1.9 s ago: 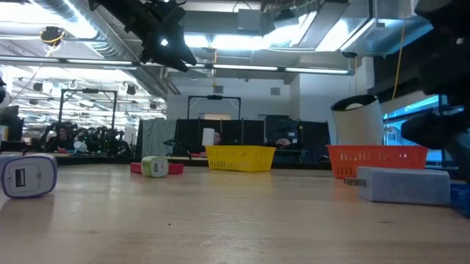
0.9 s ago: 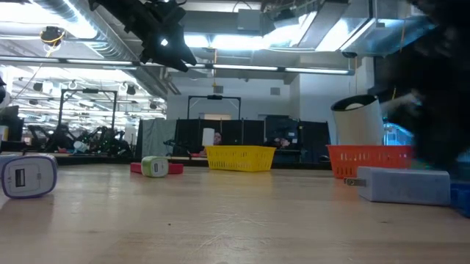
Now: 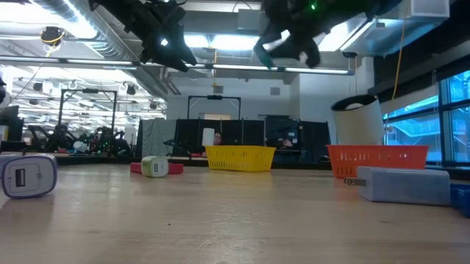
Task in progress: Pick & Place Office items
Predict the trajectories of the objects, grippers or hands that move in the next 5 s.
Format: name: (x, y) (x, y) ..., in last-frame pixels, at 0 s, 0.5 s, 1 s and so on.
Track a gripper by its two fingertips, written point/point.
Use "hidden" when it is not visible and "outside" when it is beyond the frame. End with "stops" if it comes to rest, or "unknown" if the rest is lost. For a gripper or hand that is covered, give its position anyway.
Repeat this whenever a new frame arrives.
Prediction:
teal eraser: (264, 57) (251, 30) (242, 48) (231, 111) (246, 133) hidden hidden hidden hidden hidden hidden
pink eraser: (145, 168) (145, 168) (145, 168) (145, 168) (145, 168) (145, 168) (145, 168) (145, 168) (143, 168) (142, 163) (155, 136)
robot's left gripper: (188, 71)/(196, 64) (189, 69)/(197, 63) (196, 60)/(204, 52) (199, 57)/(207, 48) (201, 56)/(208, 46) (201, 57)/(207, 47) (168, 94)/(167, 89) (163, 139)/(151, 139) (152, 168)/(134, 170) (146, 171)/(132, 172) (154, 149)/(145, 150)
robot's right gripper: (254, 48)/(263, 57) (244, 18)/(250, 29) (234, 39)/(241, 48) (223, 101)/(231, 106) (238, 124)/(248, 128) (238, 130)/(252, 135) (223, 99)/(235, 113) (222, 77)/(228, 97) (225, 88)/(232, 108) (225, 90)/(233, 110) (225, 82)/(231, 107)

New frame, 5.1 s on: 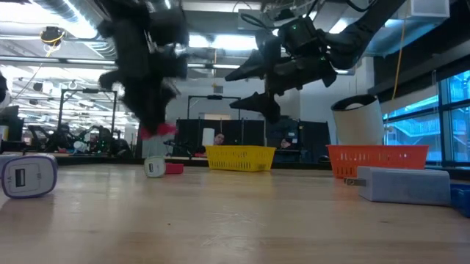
pink eraser: (158, 131) hidden hidden (214, 4) (217, 32) (223, 79) (229, 126) (231, 136) hidden hidden hidden
robot's left gripper: (162, 134)/(155, 133) (215, 4)/outside outside outside (219, 45)/(229, 37) (232, 112)/(242, 108) (227, 137)/(237, 135) (229, 135)/(241, 132) (257, 89)/(264, 79) (199, 112)/(189, 100) (187, 142)/(170, 148)
robot's right gripper: (226, 80)/(230, 105) (234, 69)/(233, 98) (233, 67)/(232, 97) (239, 52)/(236, 80) outside outside outside/(288, 8) outside/(288, 7) outside/(289, 13) outside/(288, 17) (279, 11)/(278, 36)

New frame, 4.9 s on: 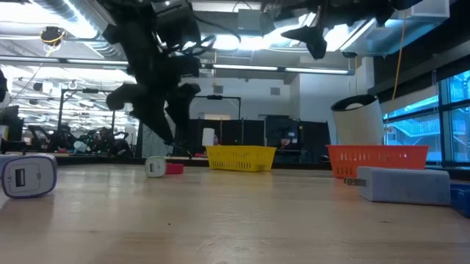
pink eraser: (171, 169) (171, 169) (171, 169) (204, 128) (239, 36) (240, 1) hidden (230, 78) (228, 124) (226, 136) (227, 137)
robot's left gripper: (188, 138)/(171, 143) (181, 161)/(161, 167) (174, 171)/(160, 174) (201, 141)/(197, 143) (244, 14)/(247, 4) outside (235, 6)/outside (230, 83)/(240, 78) (229, 125)/(239, 123) (227, 133)/(237, 132) (226, 135)/(236, 133)
robot's right gripper: (281, 9)/(280, 35) (274, 4)/(274, 30) (271, 8)/(273, 32) (270, 8)/(273, 32) outside/(273, 25) stops

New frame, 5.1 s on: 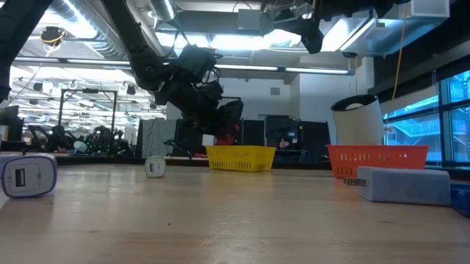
large white wall charger: (402, 186) (402, 186) (402, 186) (402, 186) (402, 186) (402, 186) (402, 186) (403, 186) (399, 176) (362, 119) (279, 31)
robot's left gripper: (226, 135)/(236, 133) (229, 130)/(243, 127) (242, 81)/(255, 73) outside outside outside outside outside outside outside outside
robot's right gripper: outside/(274, 27) outside/(274, 27) (292, 7)/(289, 35) (307, 33)/(304, 58) (321, 24)/(313, 48) (425, 112)/(389, 131) (410, 153)/(375, 156) (396, 194)/(366, 187) (390, 192)/(372, 189) (333, 110)/(334, 116) (267, 23)/(279, 39)

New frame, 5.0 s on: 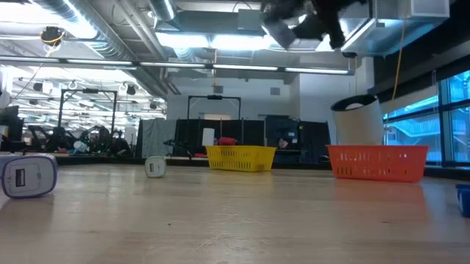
large white wall charger: (279, 31) hidden hidden (298, 32) (362, 106) (372, 128) (376, 145) (378, 155) hidden hidden hidden
robot's left gripper: outside outside outside outside (218, 7)/outside (214, 20)/(227, 5) (224, 13)/outside (231, 15)/outside (240, 8)/outside outside outside
robot's right gripper: (267, 23)/(279, 39) outside outside (280, 35)/(290, 44) (351, 107)/(360, 107) (358, 133)/(367, 129) (372, 161)/(384, 157) (357, 144)/(374, 140) (431, 118)/(415, 131) outside outside

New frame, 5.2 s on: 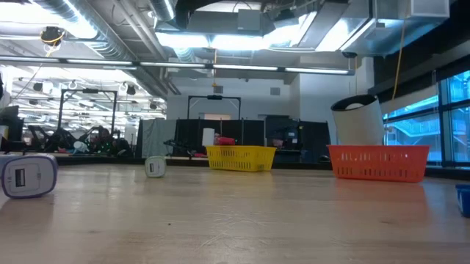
red wall charger: hidden hidden (397, 67) (334, 23) (288, 2) (283, 26) (313, 72) (361, 117) (374, 138) (378, 146) (378, 147)
robot's left gripper: outside outside outside outside outside (225, 12)/outside (224, 20)/outside (222, 29)/(233, 8) (223, 28)/(233, 6) (223, 28)/(234, 6) (230, 36)/(238, 9)
robot's right gripper: outside outside outside (309, 15)/(316, 26) outside/(280, 3) (265, 9)/(269, 19) (304, 89)/(310, 92) (353, 122)/(360, 121) (370, 144)/(379, 143) (367, 144)/(380, 142) (373, 149)/(390, 149)

